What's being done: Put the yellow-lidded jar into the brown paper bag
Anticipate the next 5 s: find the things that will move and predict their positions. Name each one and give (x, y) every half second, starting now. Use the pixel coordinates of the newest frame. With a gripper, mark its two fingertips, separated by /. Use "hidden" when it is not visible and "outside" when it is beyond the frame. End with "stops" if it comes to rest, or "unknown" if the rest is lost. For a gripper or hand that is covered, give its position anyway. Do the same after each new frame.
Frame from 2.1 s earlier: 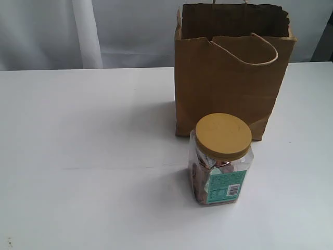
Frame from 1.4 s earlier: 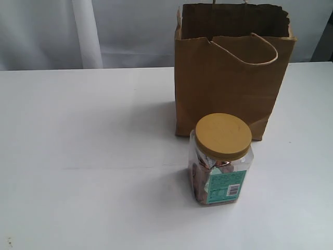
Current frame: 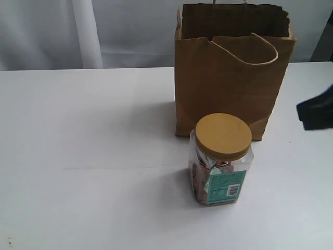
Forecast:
yellow-lidded clear jar: (221, 159) (221, 159) (221, 159) (221, 159) (221, 159) (221, 159) (221, 159) (221, 159) (223, 161) (231, 151) (246, 120)
robot's right gripper: (306, 112)/(306, 112) (237, 81)/(237, 81) (222, 106)/(241, 100) (203, 108)/(263, 95) (201, 98)/(262, 88) (191, 119)/(249, 103) (189, 131)/(244, 115) (193, 148)/(246, 130) (195, 152)/(246, 134) (201, 150)/(254, 132) (222, 102)/(288, 84)

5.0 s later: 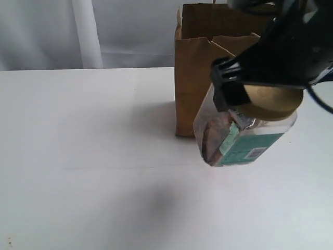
yellow-lidded clear jar: (246, 120) (239, 81) (232, 42) (225, 3) hidden hidden hidden hidden hidden hidden hidden
robot's right gripper: (222, 102)/(288, 84) outside outside outside (195, 15)/(244, 3) (202, 47)/(244, 39) (200, 71)/(238, 62) (193, 75)/(230, 67) (193, 75)/(230, 67) (192, 75)/(230, 67) (190, 74)/(229, 66)

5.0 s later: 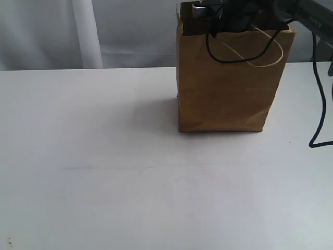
robot's right gripper: (190, 74)/(229, 66) (190, 62)/(230, 55) outside (271, 54)/(271, 54) (318, 205)/(318, 205) outside outside outside outside stops

